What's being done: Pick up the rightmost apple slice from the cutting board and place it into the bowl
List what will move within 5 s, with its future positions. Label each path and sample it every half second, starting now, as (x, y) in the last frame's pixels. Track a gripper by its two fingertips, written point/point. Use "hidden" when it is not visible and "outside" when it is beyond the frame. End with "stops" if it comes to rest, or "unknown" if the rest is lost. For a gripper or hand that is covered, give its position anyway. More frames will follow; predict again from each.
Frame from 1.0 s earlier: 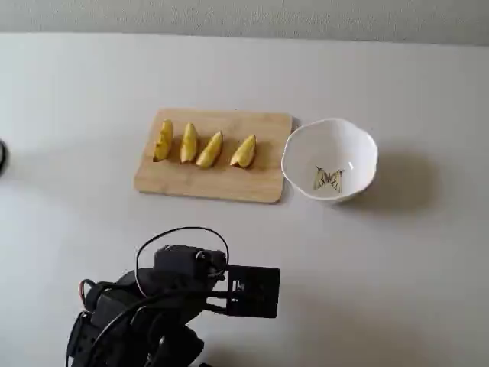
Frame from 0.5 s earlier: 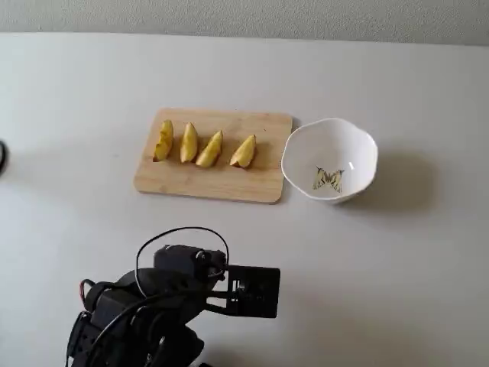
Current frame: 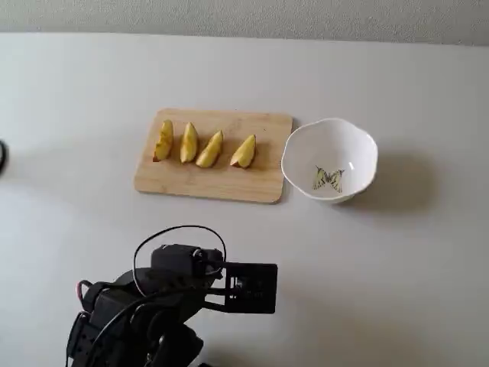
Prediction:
apple slice: (244, 152) (244, 152) (244, 152) (244, 152) (244, 152) hidden (251, 152) (249, 152) (248, 153) (248, 147) (271, 126)
black robot gripper: (170, 321)/(177, 323) (171, 280)/(180, 283) (172, 240)/(183, 243) (197, 201)/(219, 211) (228, 164)/(262, 180) (237, 157)/(273, 176) (239, 155)/(273, 172) (238, 154)/(268, 168) (237, 154)/(261, 165) (238, 147)/(257, 156) (261, 123)/(278, 133)

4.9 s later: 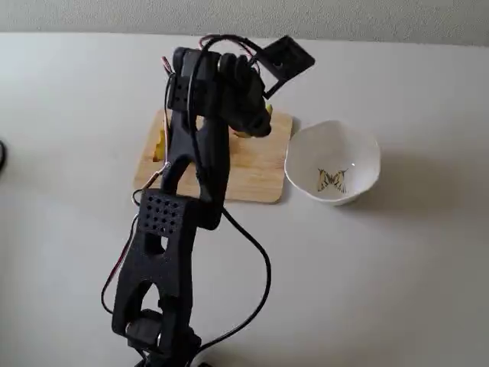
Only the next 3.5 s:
apple slice: (253, 123) (344, 136) (344, 160) (342, 175) (339, 174) stops
black robot gripper: (243, 121)/(261, 130) (334, 131)/(347, 144) (329, 134)/(344, 151) (258, 120)/(273, 135) (116, 180)/(128, 188) (156, 304)/(165, 307) (163, 317)/(172, 320) (167, 322)/(175, 325)

